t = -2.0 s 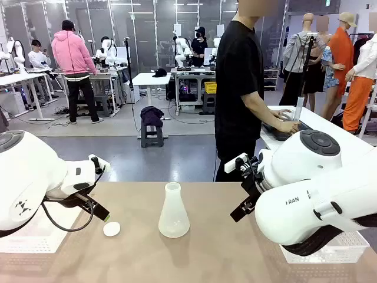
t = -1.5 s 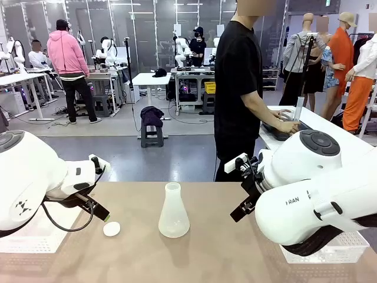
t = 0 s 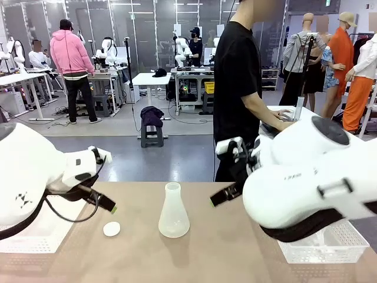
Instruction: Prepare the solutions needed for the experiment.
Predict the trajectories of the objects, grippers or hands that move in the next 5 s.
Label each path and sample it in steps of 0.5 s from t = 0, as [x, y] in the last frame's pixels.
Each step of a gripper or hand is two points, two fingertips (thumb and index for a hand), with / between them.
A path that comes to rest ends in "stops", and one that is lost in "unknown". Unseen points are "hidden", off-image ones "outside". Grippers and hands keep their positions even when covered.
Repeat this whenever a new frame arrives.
clear graduated cylinder: [298, 114] [298, 114] hidden hidden [202, 114] [170, 117] [164, 126] [155, 134] [145, 144] [141, 147] [136, 150]
clear beaker with handle: hidden hidden hidden hidden [240, 121] [210, 124] [209, 134] [207, 143] [200, 147] [198, 150] [196, 151]
hand on the left: [296, 122]/[299, 125] [295, 122]/[299, 125] [278, 120]/[281, 125] [248, 120]/[249, 126] [206, 122]/[205, 128] [174, 124]/[172, 129] [168, 134]/[165, 139] [160, 144]/[155, 150] [151, 154]/[146, 159] [147, 157]/[142, 162] [142, 158]/[137, 164]
hand on the right: [285, 118]/[292, 111] [285, 118]/[292, 112] outside outside [236, 114]/[246, 118] [211, 116]/[219, 121] [210, 125]/[219, 129] [206, 133]/[219, 137] [197, 136]/[211, 141] [194, 138]/[209, 142] [191, 139]/[207, 143]
robot's left gripper: [113, 210]/[93, 200] [112, 175]/[90, 179] [109, 171]/[89, 179] [114, 158]/[100, 176] [95, 123]/[101, 156] [102, 134]/[105, 166] stops
robot's right gripper: [237, 194]/[214, 203] [247, 174]/[221, 170] [246, 175]/[221, 165] [234, 174]/[212, 159] [230, 167]/[216, 141] [229, 168]/[216, 141] [229, 171]/[214, 147] [268, 185]/[247, 181] [309, 165]/[287, 166] [308, 167]/[286, 168] [319, 172]/[303, 180]

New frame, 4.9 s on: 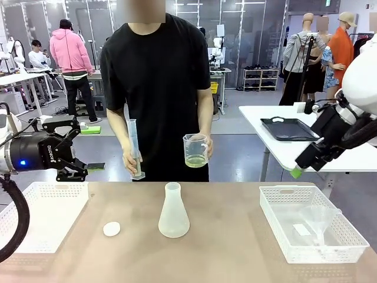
clear graduated cylinder: [135, 150] [138, 150] [142, 150] [145, 151] [149, 151] [148, 153] [150, 152] [157, 148] [151, 152] [147, 155] [146, 155]
clear beaker with handle: [196, 151] [198, 151] [201, 152] [204, 152] [207, 153] [205, 152] [202, 151] [197, 150] [198, 150] [203, 151] [204, 151]
hand on the left: [141, 158]/[136, 164] [146, 159]/[140, 165] [149, 159]/[144, 165] [153, 158]/[147, 165] [156, 157]/[150, 166] [155, 159]/[150, 168] [157, 158]/[153, 167] [163, 153]/[162, 163] [158, 156]/[156, 167] [154, 160]/[151, 170] [153, 162]/[149, 171]
hand on the right: [191, 139]/[206, 143] [193, 139]/[208, 144] [195, 139]/[212, 145] [198, 140]/[215, 147] [201, 141]/[219, 149] [199, 141]/[217, 148] [196, 137]/[213, 147] [192, 128]/[208, 146] [193, 135]/[209, 147] [196, 138]/[214, 147] [196, 138]/[215, 146]
robot's right gripper: [315, 170]/[295, 176] [332, 164]/[330, 180] [329, 159]/[333, 175] [329, 157]/[332, 174] [324, 166]/[330, 182] [323, 187]/[332, 201] [319, 199]/[329, 211] [318, 208]/[329, 217] [318, 214]/[326, 220] [319, 218]/[323, 221] [320, 219]/[321, 219]

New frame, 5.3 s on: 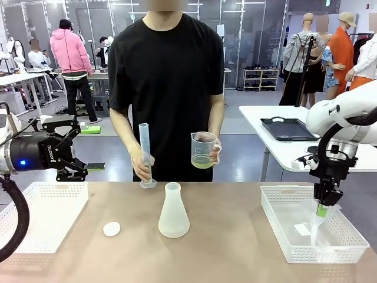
clear plastic funnel: [318, 216] [312, 191] [308, 168] [295, 157] [273, 150] [245, 144] [197, 139] [177, 146] [168, 157] [168, 165] [170, 174]
clear beaker with handle: [204, 150] [203, 150] [202, 149] [199, 149] [197, 150] stops
hand on the right: [196, 138]/[215, 146] [195, 137]/[214, 145] [194, 137]/[213, 145] [191, 137]/[210, 145] [189, 137]/[207, 146] [186, 138]/[204, 148] [185, 139]/[204, 148] [186, 140]/[204, 149] [186, 140]/[204, 149] [186, 140]/[205, 149] [189, 140]/[207, 149]
robot's right gripper: [320, 216]/[320, 217] [315, 190]/[316, 191] [311, 164]/[312, 165] [313, 161]/[313, 162] [305, 158]/[306, 159] [244, 141]/[245, 142] [203, 139]/[204, 140] [185, 149]/[185, 150] [175, 160]/[176, 161] [176, 167]/[177, 168] [178, 174]/[180, 176]

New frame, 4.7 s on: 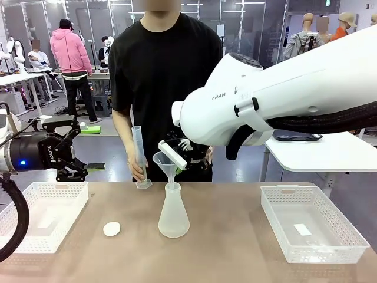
clear plastic funnel: [169, 169] [171, 177] [172, 183] stops
clear beaker with handle: [195, 152] [197, 152] hidden hidden [210, 153] [207, 154] [204, 153] stops
hand on the left: [147, 166]/[143, 172] [148, 166]/[144, 173] [145, 165]/[140, 172] [141, 157]/[136, 171] [141, 153]/[134, 170] [140, 152]/[131, 166] [138, 150]/[130, 164] [138, 149]/[129, 162] [138, 147]/[130, 160] stops
hand on the right: [187, 140]/[206, 149] [190, 140]/[208, 149] [193, 141]/[211, 151] [194, 145]/[215, 145] [194, 148]/[219, 139] [191, 156]/[213, 145] [188, 156]/[209, 146] [188, 156]/[203, 145] stops
robot's right gripper: [177, 170]/[178, 171] [176, 173]/[183, 179] [174, 170]/[187, 183] [185, 159]/[200, 174] [224, 142]/[238, 159] [242, 141]/[255, 159] [238, 141]/[252, 159] [243, 143]/[256, 161] [291, 148]/[296, 166] [289, 146]/[288, 163] [301, 160]/[295, 172]

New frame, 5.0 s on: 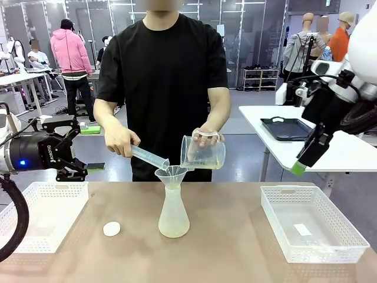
clear graduated cylinder: [139, 153] [139, 150] [138, 150] [141, 148] [140, 147] [139, 148] [140, 148] [141, 147] [142, 146] [148, 144] [201, 141]
clear beaker with handle: [203, 153] [201, 153] [199, 153] [193, 154] [188, 153] [191, 154] [196, 151] [206, 144] [216, 137] [213, 140] [263, 152]
hand on the left: [138, 144]/[130, 157] [138, 142]/[128, 154] [136, 141]/[127, 153] [138, 137]/[128, 149] [138, 136]/[128, 148] [137, 138]/[127, 151] [138, 142]/[131, 154] [144, 148]/[140, 157] [150, 153]/[149, 161] [156, 152]/[155, 159] [207, 144]/[208, 153]
hand on the right: [190, 157]/[202, 146] [189, 159]/[192, 140] [188, 159]/[187, 140] [188, 161]/[178, 142] [188, 162]/[170, 144] [187, 162]/[176, 142] [189, 156]/[187, 139] [195, 142]/[207, 133] [201, 128]/[226, 127] [199, 130]/[224, 131] [251, 141]/[275, 141]
robot's right gripper: [301, 160]/[295, 172] [299, 182]/[285, 177] [274, 167]/[265, 150] [268, 161]/[260, 143] [269, 162]/[262, 144] [269, 162]/[261, 144] [269, 162]/[261, 144] [269, 162]/[261, 144] [269, 162]/[261, 144] [261, 162]/[250, 149] [239, 163]/[226, 154]

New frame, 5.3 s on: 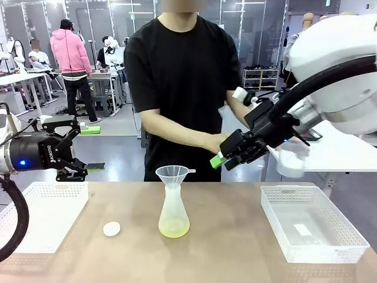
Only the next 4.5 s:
clear graduated cylinder: [232, 139] [275, 173] [281, 183] stops
clear beaker with handle: [293, 159] [307, 189] [305, 199] stops
hand on the left: [237, 140]/[240, 149] [277, 167]/[278, 177] [283, 184]/[282, 195] [241, 185]/[238, 192] [154, 178]/[149, 184] [142, 180]/[137, 187] [145, 179]/[139, 187] [149, 180]/[143, 188] [152, 184]/[145, 191] [143, 185]/[136, 192]
hand on the right: [282, 147]/[305, 147] [290, 177]/[317, 175] [289, 188]/[318, 183] [266, 183]/[287, 180] [221, 171]/[224, 177] [220, 171]/[223, 177] [222, 172]/[224, 178] [227, 175]/[230, 181] [234, 181]/[239, 187] [230, 181]/[234, 187]
robot's right gripper: [226, 168]/[213, 164] [223, 169]/[210, 168] [223, 168]/[210, 168] [213, 162]/[199, 162] [211, 161]/[195, 160] [209, 161]/[191, 161] [208, 160]/[190, 161] [204, 169]/[185, 169] [200, 170]/[181, 168] [200, 170]/[180, 168]

